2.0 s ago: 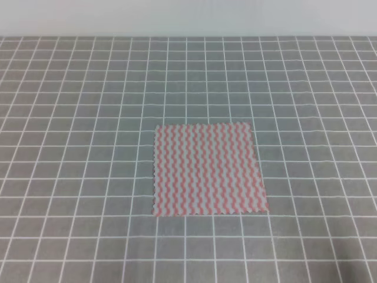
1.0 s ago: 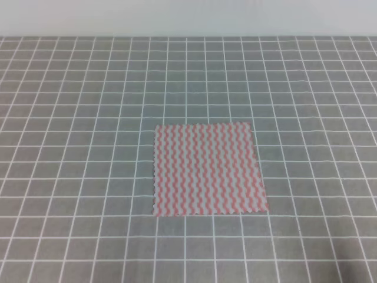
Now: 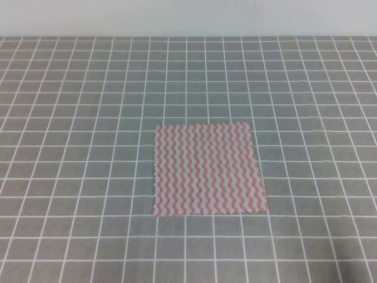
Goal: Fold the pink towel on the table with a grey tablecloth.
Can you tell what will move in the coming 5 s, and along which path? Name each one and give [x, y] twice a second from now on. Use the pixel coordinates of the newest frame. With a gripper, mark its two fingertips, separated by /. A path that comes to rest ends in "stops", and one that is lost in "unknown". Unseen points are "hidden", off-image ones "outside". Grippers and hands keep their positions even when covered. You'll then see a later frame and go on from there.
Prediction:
left gripper: outside outside outside outside outside [62, 177]/[61, 147] [70, 182]/[67, 149] [69, 180]/[66, 147] [70, 181]/[67, 148] stops
right gripper: outside outside outside outside outside outside [305, 226]/[300, 213] [276, 216]/[266, 202] [267, 210]/[259, 195] [259, 205]/[252, 187] [252, 200]/[246, 181]

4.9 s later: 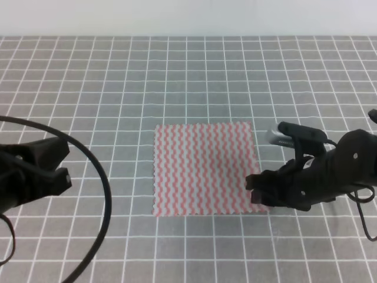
pink zigzag towel: [207, 169] [207, 169] [207, 169] [206, 169] [205, 169] [201, 167] [199, 164] [197, 161] [197, 159] [197, 157] [198, 155]
left gripper: [71, 183]/[68, 150] [71, 183]/[69, 150] [71, 184]/[69, 151] [75, 187]/[72, 154] [91, 202]/[87, 168] [117, 209]/[128, 178] [147, 229]/[164, 193] [165, 228]/[178, 209] [176, 226]/[186, 218] [176, 222]/[184, 215] [174, 213]/[180, 207]
right gripper: [252, 200]/[247, 182] [251, 199]/[244, 180] [251, 199]/[241, 179] [250, 197]/[238, 176] [247, 188]/[235, 167] [242, 173]/[229, 154] [242, 162]/[229, 144] [240, 152]/[226, 136] [238, 145]/[225, 130] [239, 142]/[226, 127] [244, 140]/[231, 125]

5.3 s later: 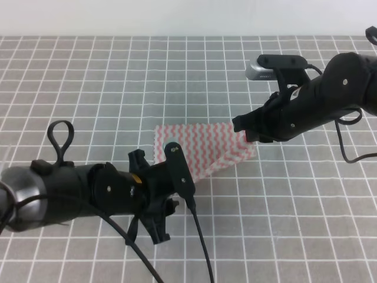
pink zigzag towel: [198, 154] [199, 153] [203, 150] [204, 149] [204, 149] [206, 148] [206, 146] stops
left gripper: [172, 208]/[178, 202] [169, 195]/[173, 190] [167, 175]/[170, 171] [166, 169]/[169, 166] [167, 165]/[170, 161] [170, 153]/[173, 150] [167, 151]/[170, 148] [166, 150]/[169, 146] [170, 148]/[173, 145] [172, 144]/[175, 141] [172, 141]/[175, 138]
right gripper: [247, 139]/[234, 124] [249, 140]/[236, 125] [253, 143]/[240, 128] [255, 144]/[242, 129] [255, 143]/[241, 129] [253, 140]/[239, 128] [251, 135]/[237, 125] [251, 134]/[236, 124] [250, 133]/[236, 123] stops

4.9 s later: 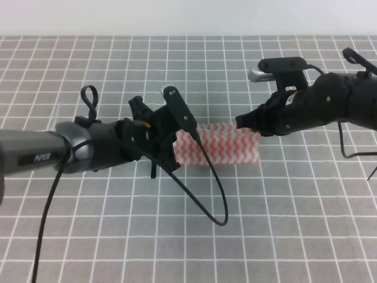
left gripper: [173, 141]/[176, 138] [170, 141]/[173, 138] [168, 142]/[171, 138] [168, 142]/[171, 139] [168, 142]/[168, 135] [169, 143]/[164, 127] [178, 151]/[172, 129] [191, 162]/[185, 144] [192, 169]/[186, 154] [192, 169]/[186, 154] [191, 166]/[185, 151]
right gripper: [252, 131]/[237, 121] [251, 130]/[236, 120] [250, 129]/[235, 120] [250, 129]/[235, 120] [250, 130]/[234, 120] [249, 124]/[234, 112] [231, 120]/[223, 105] [206, 142]/[201, 124] [205, 158]/[199, 141] [213, 157]/[205, 142] [225, 142]/[216, 127]

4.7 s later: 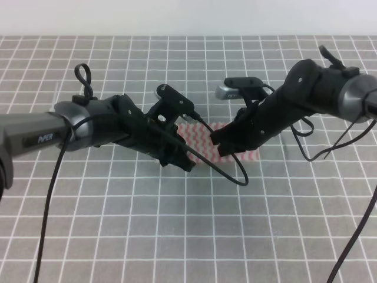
pink zigzag towel: [206, 143] [206, 143] [206, 143] [206, 143] [206, 142] [206, 142] [205, 141] [202, 139] [197, 137] [191, 137] [185, 138]
left gripper: [192, 169]/[186, 154] [190, 165]/[184, 149] [187, 147]/[181, 126] [186, 152]/[180, 131] [187, 157]/[179, 135] [188, 159]/[179, 137] [188, 159]/[179, 137] [188, 159]/[179, 137] [188, 154]/[179, 132] [187, 142]/[179, 120] [178, 107]/[170, 84]
right gripper: [220, 153]/[211, 137] [228, 134]/[219, 120] [246, 136]/[247, 111] [244, 142]/[245, 116] [241, 143]/[243, 117] [239, 143]/[241, 115] [240, 140]/[240, 112] [233, 132]/[234, 103] [220, 124]/[223, 95] [207, 121]/[212, 93] [194, 119]/[200, 91]

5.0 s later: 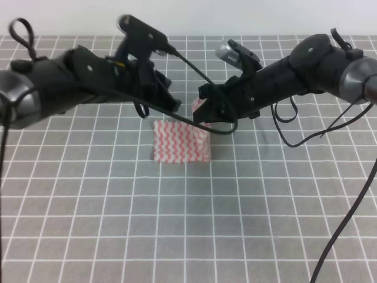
pink zigzag towel: [185, 138] [180, 139] [179, 140] stops
left gripper: [178, 107]/[170, 84] [171, 98]/[163, 75] [170, 98]/[161, 74] [169, 98]/[161, 74] [169, 98]/[160, 74] [166, 97]/[157, 73] [166, 105]/[159, 83] [171, 145]/[166, 130] [172, 161]/[167, 149] [171, 163]/[167, 151] [164, 111]/[161, 90]
right gripper: [194, 119]/[200, 91] [174, 125]/[178, 100] [167, 137]/[171, 113] [170, 137]/[173, 112] [173, 136]/[175, 112] [175, 142]/[175, 118] [190, 129]/[187, 107] [200, 125]/[197, 104] [196, 130]/[195, 109] [196, 134]/[195, 113] [210, 74]/[212, 57]

